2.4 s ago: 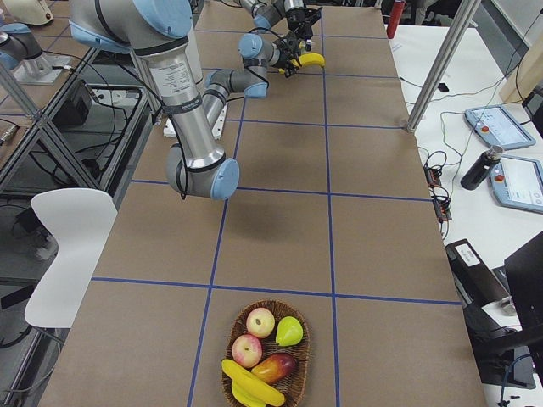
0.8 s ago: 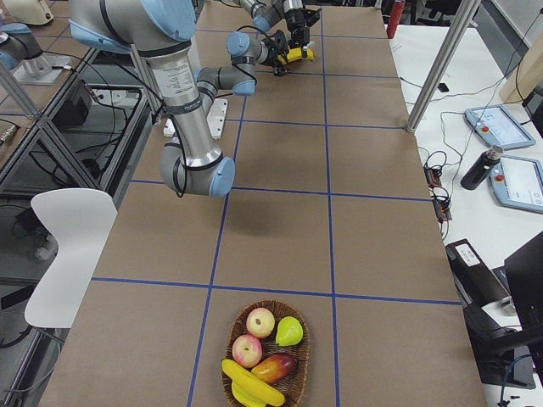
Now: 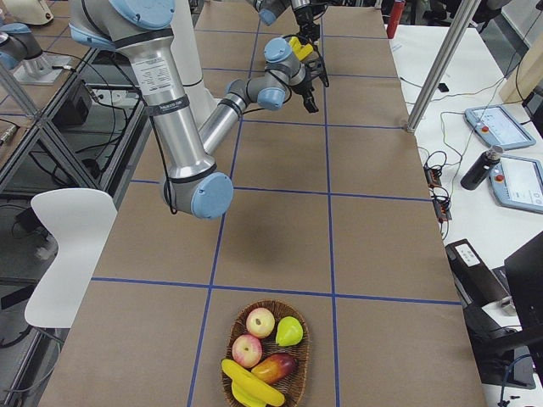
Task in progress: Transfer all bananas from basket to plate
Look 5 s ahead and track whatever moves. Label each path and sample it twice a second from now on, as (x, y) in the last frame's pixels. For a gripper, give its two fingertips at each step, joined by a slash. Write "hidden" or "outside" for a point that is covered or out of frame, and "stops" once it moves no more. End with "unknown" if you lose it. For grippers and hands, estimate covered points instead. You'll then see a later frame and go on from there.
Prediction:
robot's left gripper: (310, 55)/(316, 53) (309, 44)/(315, 42) (301, 42)/(307, 42) (300, 44)/(307, 44) (299, 45)/(308, 45) (297, 41)/(311, 41) (303, 28)/(316, 25) (309, 24)/(319, 19) (305, 30)/(314, 25) stops
robot's right gripper: (312, 91)/(316, 110) (322, 120)/(329, 139) (327, 141)/(337, 161) (329, 146)/(340, 166) (331, 146)/(342, 165) (333, 146)/(343, 166) (338, 176)/(350, 198) (323, 253)/(331, 283) (290, 320)/(285, 358) (268, 346)/(251, 381) (263, 365)/(242, 397)

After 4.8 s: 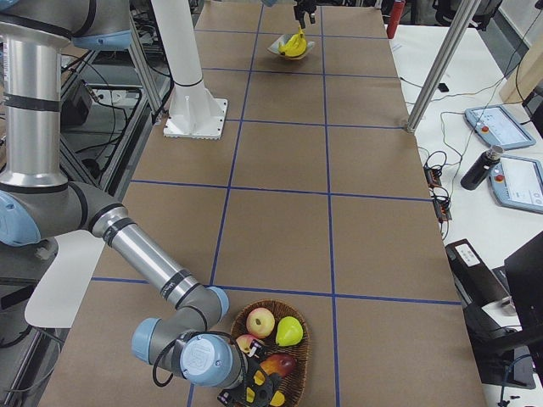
yellow banana: (252, 382) (252, 382) (252, 382) (252, 382) (252, 383) (253, 389) (267, 380) (289, 363) (329, 302) (349, 193) (340, 126)
robot's right gripper: (263, 358)/(244, 391) (263, 368)/(240, 398) (260, 372)/(237, 400) (266, 372)/(243, 400) (264, 370)/(242, 399) (256, 374)/(237, 400) (259, 376)/(249, 391) (289, 351)/(281, 367) (331, 276)/(329, 293) (352, 177)/(355, 190) (342, 110)/(345, 121)

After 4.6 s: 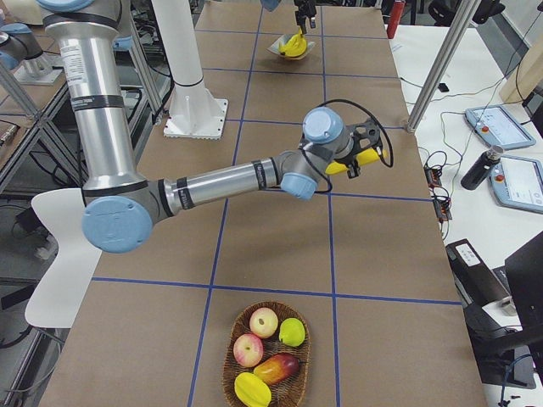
yellow banana: (354, 160) (335, 113) (319, 75) (310, 57) (303, 51) (301, 49) (300, 49) (299, 47) (299, 43) (299, 39) (299, 38)
robot's left gripper: (305, 36)/(313, 30) (308, 37)/(316, 30) (310, 40)/(320, 32) (309, 45)/(319, 37) (306, 52)/(316, 44) (306, 53)/(315, 46) (307, 54)/(312, 50) (311, 51)/(316, 48) (315, 44)/(319, 42) (309, 41)/(311, 42) (307, 38)/(307, 40)
robot's right gripper: (353, 153)/(357, 165) (334, 99)/(336, 109) (315, 70)/(316, 80) (306, 52)/(308, 62) (300, 48)/(301, 58) (299, 47)/(300, 57) (297, 44)/(300, 60) (304, 44)/(307, 64) (324, 76)/(326, 97) (331, 110)/(337, 130) (331, 129)/(338, 149)

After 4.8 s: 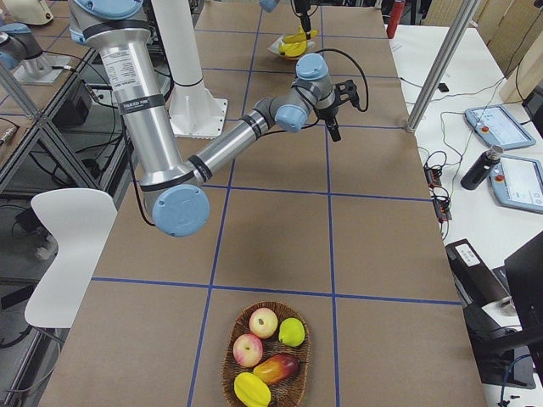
robot's left gripper: (307, 39)/(308, 41) (306, 38)/(306, 41) (305, 40)/(304, 43) (304, 40)/(303, 44) (307, 33)/(305, 39) (314, 2)/(309, 10) outside outside outside stops
robot's right gripper: (331, 124)/(338, 144) (330, 133)/(337, 153) (330, 135)/(337, 155) (330, 135)/(337, 155) (335, 143)/(342, 164) (337, 170)/(345, 192) (318, 202)/(328, 227) (292, 237)/(300, 265) (289, 240)/(293, 269) (286, 244)/(289, 273) (282, 247)/(285, 276)

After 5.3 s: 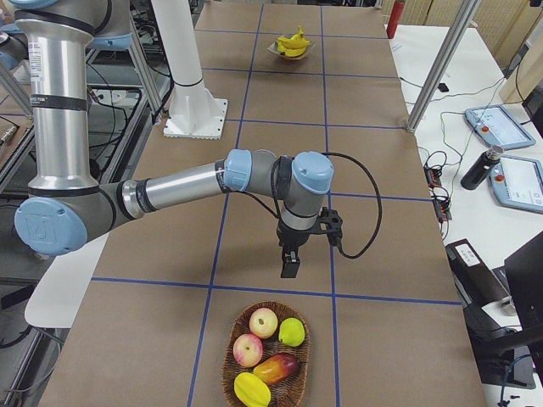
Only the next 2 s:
robot's right gripper: (282, 253)/(284, 283) (279, 261)/(280, 290) (275, 262)/(275, 291) stops

